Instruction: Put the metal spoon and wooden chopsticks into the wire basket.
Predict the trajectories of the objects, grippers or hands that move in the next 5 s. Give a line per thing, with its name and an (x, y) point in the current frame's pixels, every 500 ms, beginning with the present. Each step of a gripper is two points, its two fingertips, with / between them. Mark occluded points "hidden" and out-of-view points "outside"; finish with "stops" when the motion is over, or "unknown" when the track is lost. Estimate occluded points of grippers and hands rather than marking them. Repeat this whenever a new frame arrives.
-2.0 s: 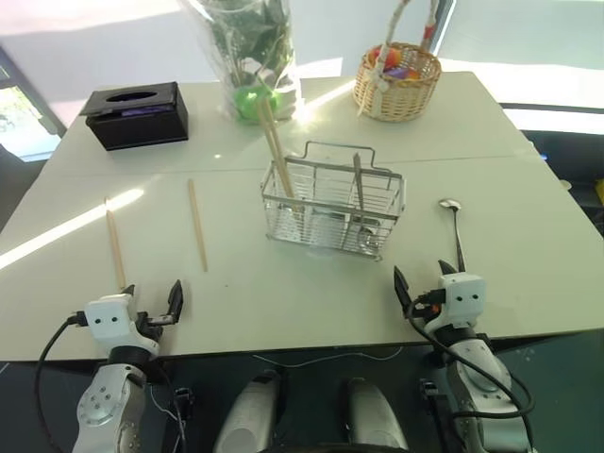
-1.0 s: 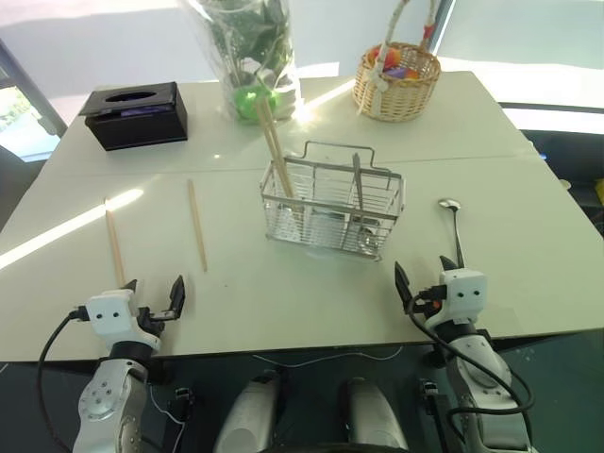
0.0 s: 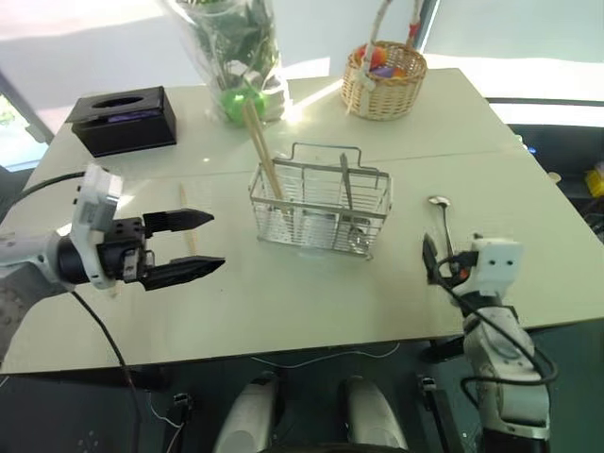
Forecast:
metal spoon: (445, 229) (445, 229) (445, 229) (441, 228) (447, 183) (438, 57) (379, 96) (367, 135) (352, 176) (343, 200) (349, 200)
left gripper: (214, 217)/(226, 260) (234, 222)/(244, 262) (233, 219)/(247, 262) (230, 222)/(247, 265) (226, 216)/(243, 259) (236, 207)/(252, 247) (230, 209)/(246, 246) (223, 204)/(242, 240) (218, 200)/(239, 234) (194, 191)/(225, 215) (139, 201)/(183, 201)
right gripper: (426, 233)/(476, 234) (436, 219)/(482, 221) (424, 223)/(469, 223) (434, 220)/(445, 220) (443, 172)/(450, 172) (436, 22)/(444, 21) (368, 77)/(378, 77) (368, 77)/(395, 72) (367, 69)/(415, 58) (364, 75)/(418, 51) (365, 229)/(378, 177)

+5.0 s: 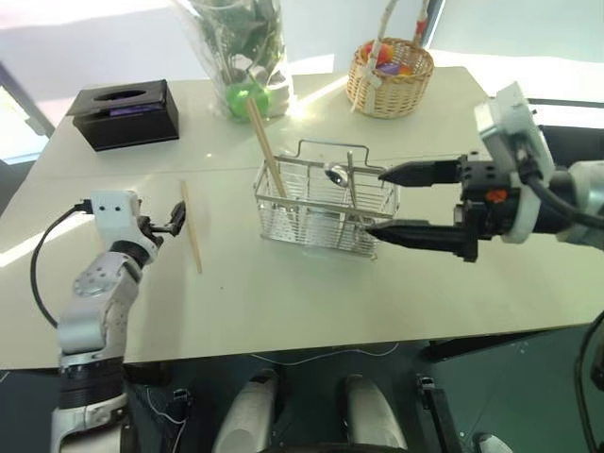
metal spoon: (349, 200) (357, 200) (357, 200) (350, 200) (349, 200) (360, 200) stops
wooden chopstick: (192, 226) (197, 224) (197, 224) (189, 224) (163, 222) (164, 148) (217, 80) (277, 80) (297, 83) (304, 107) (308, 127)
left gripper: (139, 201)/(183, 201) (159, 201)/(199, 199) (174, 215)/(216, 211) (182, 223)/(195, 222) (158, 220)/(166, 220) (160, 127)/(167, 127) (216, 40)/(223, 42) (278, 50)/(284, 53) (298, 64)/(304, 67) (228, 119)/(248, 119) (136, 172)/(173, 170)
right gripper: (365, 229)/(378, 177) (364, 261)/(368, 206) (355, 259)/(361, 203) (352, 252)/(361, 197) (354, 246)/(364, 193) (354, 239)/(367, 190) (352, 232)/(368, 187) (352, 231)/(372, 187) (350, 227)/(372, 184) (346, 237)/(364, 191) (340, 249)/(354, 201)

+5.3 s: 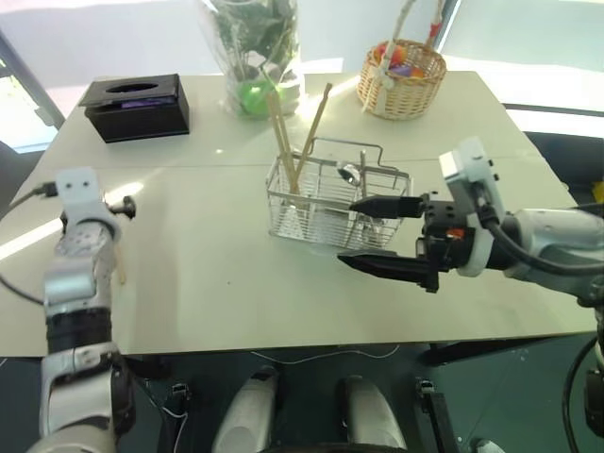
wooden chopstick: (115, 238) (114, 237) (113, 238) (110, 241) (111, 243) (106, 245) (101, 83) (188, 83) (274, 83) (305, 119) (311, 136)
left gripper: (81, 205)/(128, 200) (50, 242)/(99, 234) (74, 231)/(120, 223) (92, 243)/(138, 236) (91, 256)/(133, 243) (103, 252)/(110, 249) (96, 82)/(105, 80) (185, 78)/(192, 78) (273, 74)/(280, 76) (296, 103)/(309, 109) (274, 86)/(300, 90)
right gripper: (337, 256)/(348, 208) (329, 259)/(340, 211) (331, 257)/(343, 210) (335, 253)/(347, 207) (336, 250)/(350, 204) (339, 247)/(354, 202) (343, 237)/(362, 195) (356, 228)/(379, 189) (368, 220)/(396, 182) stops

